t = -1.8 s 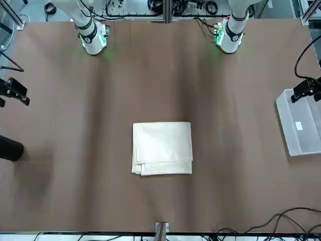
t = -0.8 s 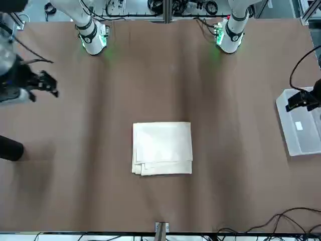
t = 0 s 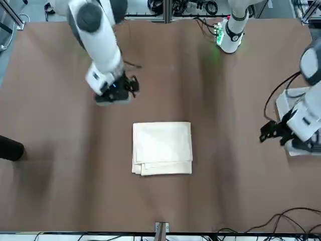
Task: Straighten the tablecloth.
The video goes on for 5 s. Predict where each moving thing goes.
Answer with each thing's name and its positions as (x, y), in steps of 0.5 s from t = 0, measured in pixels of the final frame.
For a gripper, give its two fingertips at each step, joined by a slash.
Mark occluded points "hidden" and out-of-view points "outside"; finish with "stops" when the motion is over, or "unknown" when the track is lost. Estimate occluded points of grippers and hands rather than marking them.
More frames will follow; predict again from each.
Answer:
left gripper: (138, 91)/(135, 97) (145, 117)/(141, 122) (142, 142)/(138, 147) (143, 157)/(139, 162) (148, 163)/(143, 167) stops
right gripper: (260, 137)/(261, 142) (235, 156)/(236, 160) (211, 162)/(211, 167) (198, 160)/(197, 164) (191, 154)/(191, 159) (185, 152)/(186, 157) (184, 151)/(185, 156) (183, 152)/(184, 156) (186, 154)/(188, 158) (187, 155)/(189, 159) (184, 147)/(185, 151)

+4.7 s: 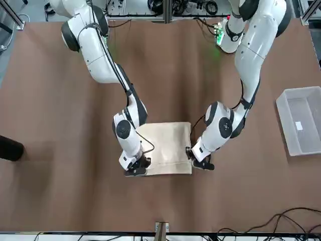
white tablecloth: (162, 148) (162, 147) (162, 146) (161, 145) (161, 144) (160, 138) (158, 133) (157, 129) stops
left gripper: (149, 163)/(145, 167) (149, 163)/(145, 167) (149, 163)/(145, 167) (149, 163)/(145, 167) (149, 163)/(145, 167) (149, 163)/(145, 167) (149, 163)/(145, 167) (150, 162)/(145, 167) (150, 161)/(147, 168) (145, 159)/(143, 166) (127, 148)/(128, 153)
right gripper: (187, 155)/(189, 159) (182, 142)/(183, 146) (176, 133)/(177, 137) (170, 125)/(172, 128) (165, 116)/(166, 118) (163, 108)/(164, 110) (161, 99)/(162, 102) (160, 91)/(161, 97) (168, 94)/(166, 109) (195, 119)/(196, 126) (218, 116)/(221, 124)

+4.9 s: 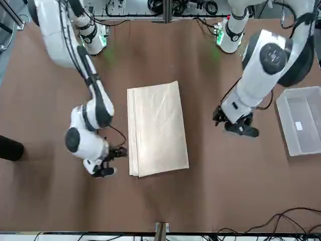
white tablecloth: (157, 129) (157, 129) (157, 129) (157, 129) (157, 129) (157, 129) (157, 129) (157, 129) (156, 130) (146, 134) (122, 136)
left gripper: (127, 151)/(127, 156) (128, 138)/(128, 143) (134, 130)/(134, 134) (136, 129)/(136, 132) (136, 129)/(136, 132) (138, 129)/(138, 132) (142, 129)/(141, 131) (141, 130)/(140, 132) (139, 132)/(138, 134) (129, 134)/(128, 137) (105, 134)/(104, 136)
right gripper: (213, 118)/(216, 126) (239, 108)/(241, 115) (266, 93)/(268, 98) (272, 85)/(273, 90) (268, 86)/(270, 91) (271, 91)/(273, 96) (273, 93)/(275, 98) stops

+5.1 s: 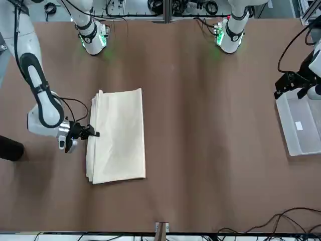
white tablecloth: (117, 136) (110, 136) (97, 135) (87, 132) (82, 132) stops
left gripper: (99, 134)/(99, 136) (93, 134)/(92, 136) (80, 132)/(79, 135) (70, 128)/(70, 131) (67, 124)/(66, 127) (68, 123)/(61, 129) (61, 123)/(55, 133) (51, 122)/(45, 133) (58, 126)/(51, 134) (62, 130)/(56, 135) (67, 129)/(62, 134)

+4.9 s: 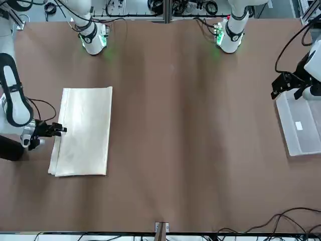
white tablecloth: (81, 132) (81, 132) (81, 132) (81, 132) (81, 131) (82, 130) (82, 129) (83, 129) (83, 131) (87, 130) (93, 130)
left gripper: (67, 130)/(62, 134) (68, 129)/(63, 133) (68, 129)/(63, 132) (68, 129)/(65, 131) (69, 127)/(68, 129) (71, 124)/(70, 127) (73, 122)/(72, 124) (85, 120)/(84, 122) (102, 115)/(102, 118) (123, 110)/(122, 113) (136, 109)/(136, 112)

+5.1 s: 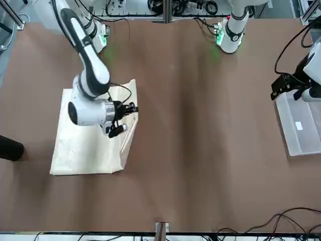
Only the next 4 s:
white tablecloth: (95, 130) (112, 128) (117, 127) (123, 126) (127, 126) stops
left gripper: (138, 108)/(138, 111) (155, 104)/(155, 107) (155, 109)/(150, 112) (155, 113)/(146, 117) (147, 116)/(135, 121) (106, 116)/(101, 121) (62, 115)/(61, 120) (28, 103)/(27, 108) (26, 98)/(24, 102)

